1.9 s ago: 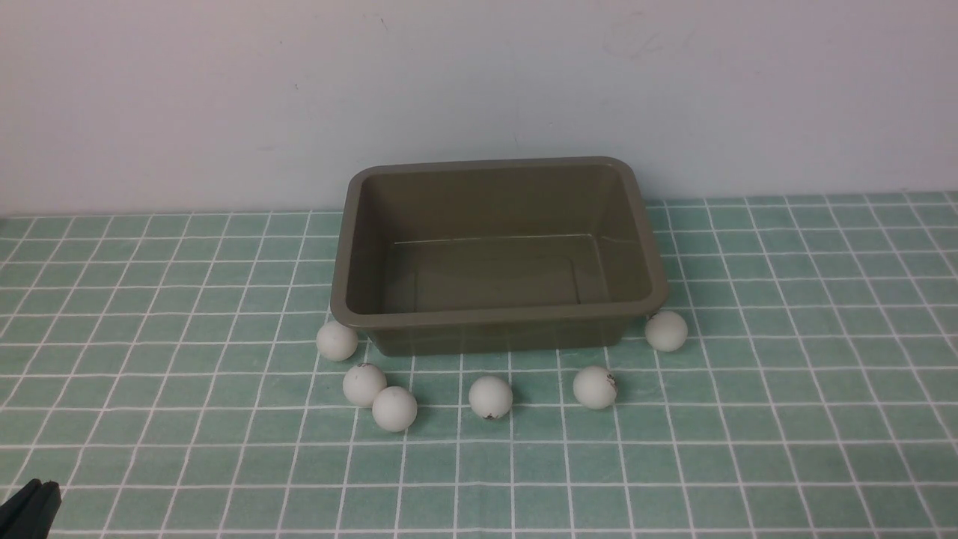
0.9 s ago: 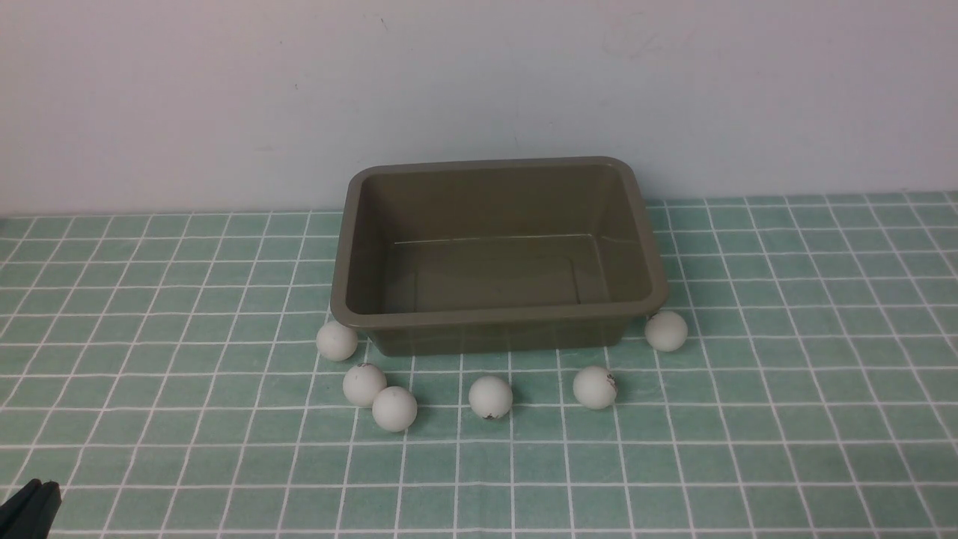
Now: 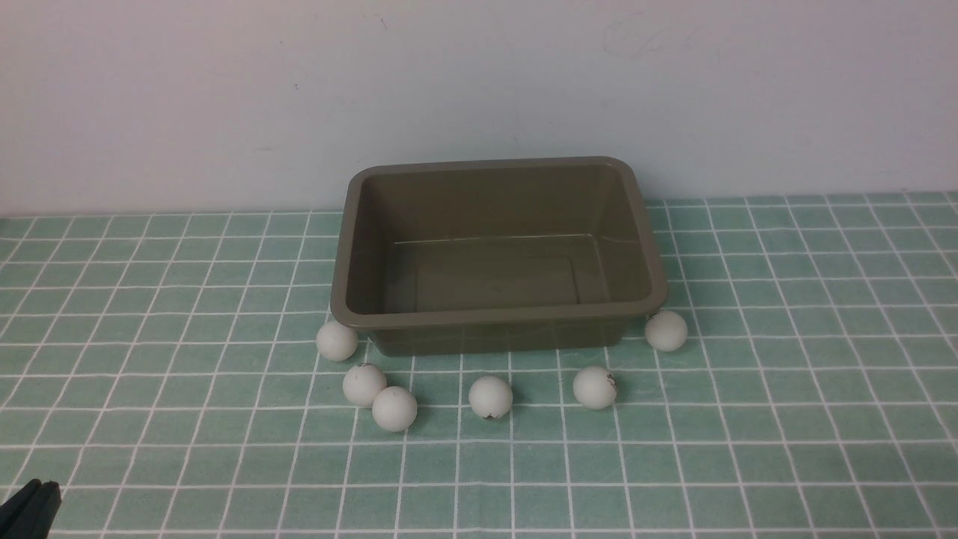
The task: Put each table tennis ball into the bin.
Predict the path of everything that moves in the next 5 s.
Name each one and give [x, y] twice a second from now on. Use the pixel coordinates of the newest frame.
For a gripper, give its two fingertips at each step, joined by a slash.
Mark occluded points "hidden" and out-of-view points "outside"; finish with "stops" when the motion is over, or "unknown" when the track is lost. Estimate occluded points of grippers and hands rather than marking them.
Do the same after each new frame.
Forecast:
robot's left gripper: [62, 521]/[62, 521] [62, 521]/[62, 521] [62, 521]/[62, 521] [62, 521]/[62, 521] [44, 503]/[44, 503] outside outside [28, 498]/[45, 492] outside/[29, 481] [80, 438]/[115, 445] [97, 372]/[133, 382]
robot's right gripper: outside outside outside outside outside outside outside outside outside [927, 387]/[953, 362] [833, 325]/[862, 298]

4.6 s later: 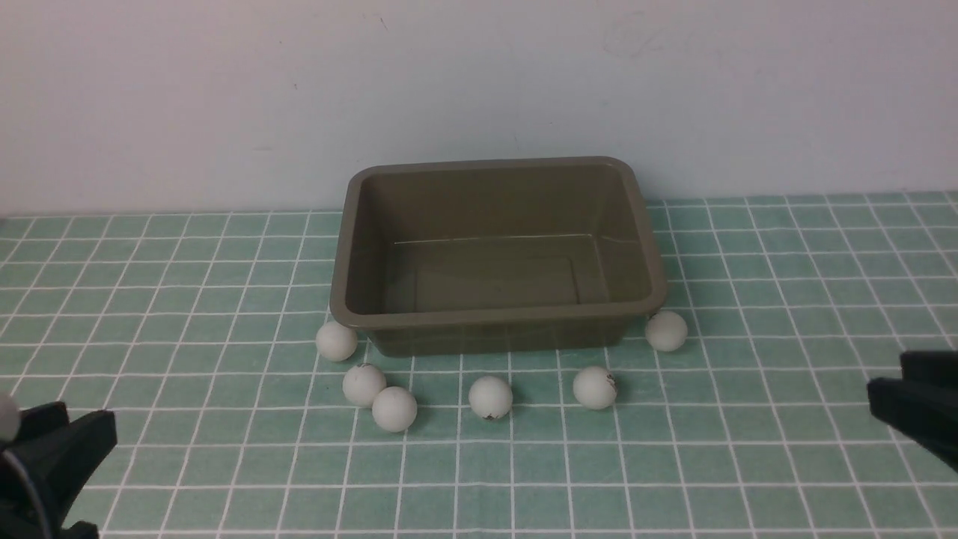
white table tennis ball: [666, 331] [666, 331] [666, 331] [666, 331] [666, 330] [666, 327] hidden hidden [596, 247] [590, 299] [590, 271]
robot's left gripper: [91, 422]/[126, 429] [94, 366]/[132, 377] [73, 324]/[112, 331] [93, 342]/[131, 350] [110, 361]/[147, 370] [112, 364]/[148, 373] [112, 364]/[148, 373] [112, 364]/[148, 373] [112, 363]/[148, 373] [115, 367]/[151, 377] [124, 378]/[159, 389]
robot's right gripper: [908, 357]/[934, 333] [808, 323]/[842, 292] [739, 296]/[772, 265] [698, 315]/[719, 283] [686, 348]/[704, 316] [677, 330]/[697, 299] [674, 332]/[692, 311] [729, 243]/[753, 222] [600, 251]/[618, 230] [592, 233]/[623, 207] [722, 175]/[760, 141]

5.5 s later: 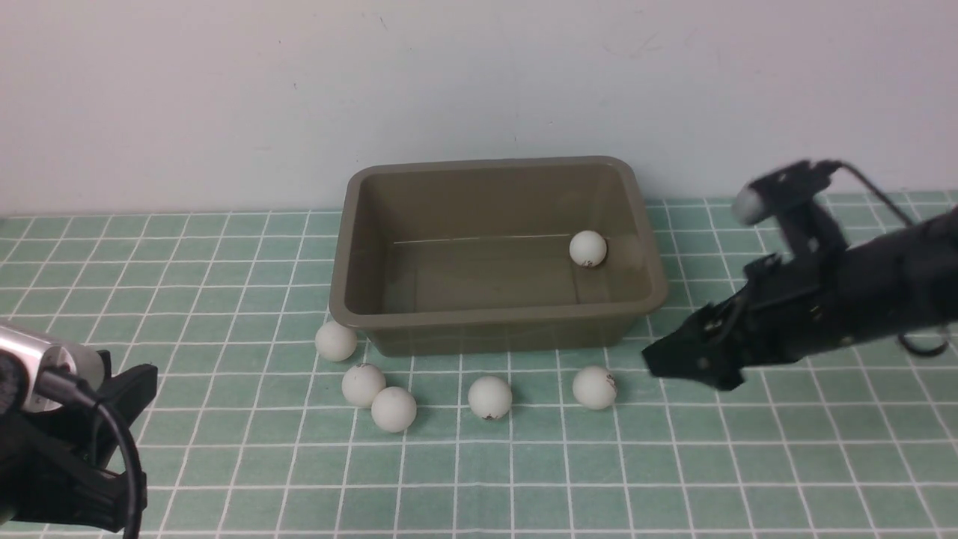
white table tennis ball: [587, 249] [588, 259] [589, 269] stops
white table tennis ball: [594, 386] hidden hidden hidden hidden hidden [565, 342] [554, 265] [540, 253] [517, 304] [494, 299]
robot's left gripper: [123, 377]/[159, 388] [128, 384]/[163, 395] [131, 389]/[166, 400] [131, 389]/[166, 400] [132, 390]/[167, 402] [132, 390]/[167, 402] [132, 391]/[167, 402] [134, 393]/[169, 404] [138, 396]/[172, 407] [150, 412]/[183, 425] [150, 411]/[184, 426]
robot's right gripper: [675, 359]/[715, 332] [589, 403]/[638, 374] [592, 396]/[639, 372] [598, 395]/[626, 381] [581, 400]/[635, 377] [577, 401]/[624, 382] [578, 390]/[610, 367] [586, 289]/[620, 265] [541, 254]/[568, 240] [583, 202]/[621, 177] [665, 136]/[701, 111]

